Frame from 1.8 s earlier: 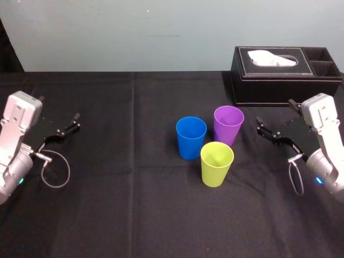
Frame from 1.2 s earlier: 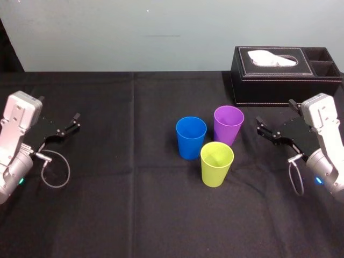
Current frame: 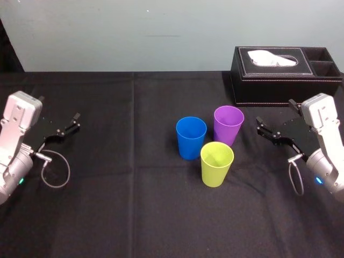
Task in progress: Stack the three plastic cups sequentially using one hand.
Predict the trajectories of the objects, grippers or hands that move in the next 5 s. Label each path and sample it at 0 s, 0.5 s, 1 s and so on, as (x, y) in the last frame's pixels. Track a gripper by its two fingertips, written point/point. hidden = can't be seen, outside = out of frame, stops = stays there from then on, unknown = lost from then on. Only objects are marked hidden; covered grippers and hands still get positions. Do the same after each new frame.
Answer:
robot's right gripper: (258, 118)/(288, 103) (258, 118)/(288, 103) (258, 118)/(288, 103) (262, 122)/(293, 107) (249, 166)/(275, 146) (230, 184)/(254, 162) (214, 180)/(238, 159) (207, 177)/(231, 157) (198, 170)/(221, 152) (199, 169)/(219, 153) (200, 167)/(217, 154)

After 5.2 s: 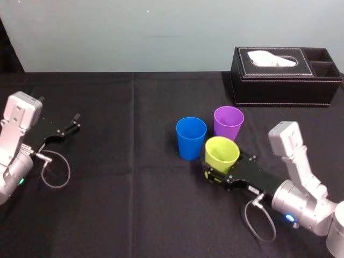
lime green plastic cup: (220, 159) (226, 132) (212, 108) (200, 107) (197, 109) (196, 114) (194, 120) (194, 123) (191, 133) stops
robot's right gripper: (204, 163)/(221, 149) (209, 139)/(227, 125) (193, 110)/(212, 96) (179, 112)/(197, 98) (179, 114)/(197, 100) (179, 119)/(196, 106) (178, 125)/(195, 112) (176, 127)/(198, 110) (176, 127)/(200, 109) (189, 119)/(215, 100) (225, 137)/(251, 120)

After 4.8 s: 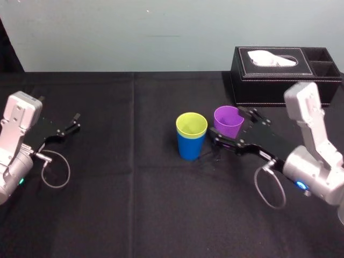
purple plastic cup: (227, 126) (227, 126) (227, 126) (227, 126) (227, 126) (227, 126) (227, 120) (226, 106) (224, 92) (211, 93) (200, 100)
robot's right gripper: (212, 130)/(238, 111) (231, 142)/(258, 126) (224, 143)/(250, 129) (216, 136)/(242, 123) (214, 130)/(240, 118) (211, 130)/(237, 118) (214, 128)/(234, 119) (216, 116)/(235, 106) (212, 96)/(232, 85) (195, 100)/(215, 86) (184, 108)/(203, 93)

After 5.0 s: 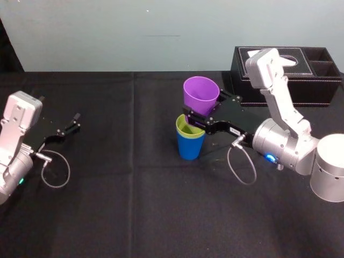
purple plastic cup: (200, 100) (194, 104) (192, 109) (191, 115) (191, 122) (191, 130) stops
robot's right gripper: (184, 108)/(203, 93) (178, 111)/(197, 97) (177, 115)/(196, 101) (178, 117)/(196, 104) (175, 120)/(200, 101) (190, 104)/(218, 89) (221, 96)/(252, 88) (231, 116)/(262, 110) stops

